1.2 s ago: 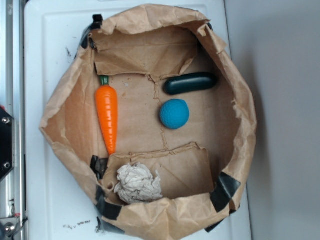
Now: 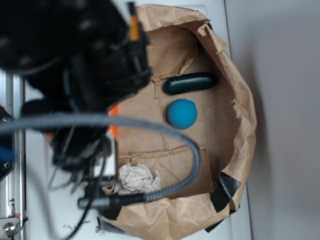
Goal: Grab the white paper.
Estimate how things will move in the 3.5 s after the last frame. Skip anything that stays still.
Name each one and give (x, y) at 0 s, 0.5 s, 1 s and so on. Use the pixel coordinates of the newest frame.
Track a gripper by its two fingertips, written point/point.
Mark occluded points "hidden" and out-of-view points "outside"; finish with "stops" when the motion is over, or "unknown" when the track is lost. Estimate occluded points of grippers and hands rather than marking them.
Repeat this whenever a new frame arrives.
black robot gripper: (93, 88)/(133, 75) (108, 94)/(149, 89) (123, 101)/(166, 103) (138, 107)/(178, 114) (139, 130)/(176, 140) (142, 141)/(176, 157) stops

